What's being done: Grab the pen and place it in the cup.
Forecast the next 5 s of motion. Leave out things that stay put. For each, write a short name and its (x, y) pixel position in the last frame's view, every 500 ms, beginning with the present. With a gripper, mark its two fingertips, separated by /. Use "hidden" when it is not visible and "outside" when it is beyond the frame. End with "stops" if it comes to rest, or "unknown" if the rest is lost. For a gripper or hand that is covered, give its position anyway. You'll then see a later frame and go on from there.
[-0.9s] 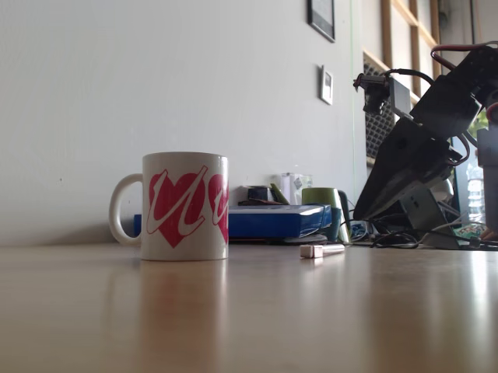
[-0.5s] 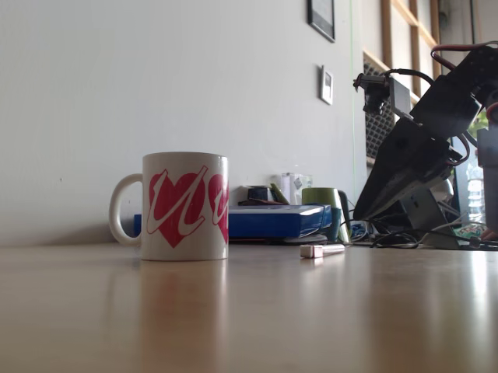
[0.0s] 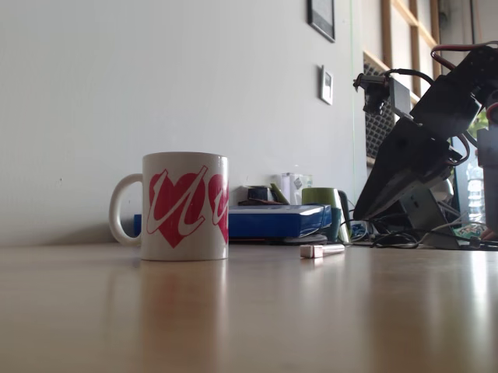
gripper: (341, 207)/(341, 207) (341, 207)/(341, 207) (341, 207)/(341, 207) (341, 207)/(341, 207) (341, 206)/(341, 206) (334, 193)/(334, 193) (353, 168)/(343, 162) (330, 203)/(317, 197) (322, 242)/(310, 235) (326, 261)/(313, 254) (324, 268)/(309, 262)

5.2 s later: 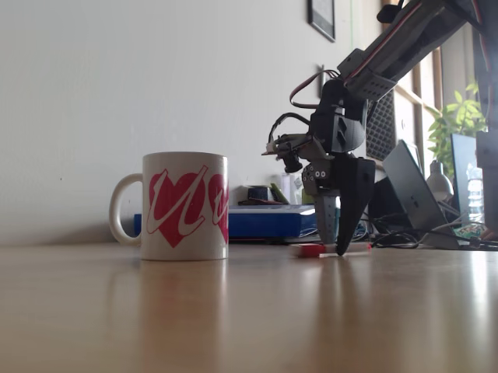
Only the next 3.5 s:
red and white pen: (331, 249) (310, 214) (258, 95) (212, 46) (195, 99) (214, 139) (201, 165) (187, 190)
gripper: (324, 267)/(318, 264) (306, 232)/(303, 230) (261, 103)/(261, 100) (202, 49)/(205, 49) (192, 106)/(195, 107) (211, 147)/(214, 148) (206, 146)/(220, 150) (206, 146)/(220, 149)

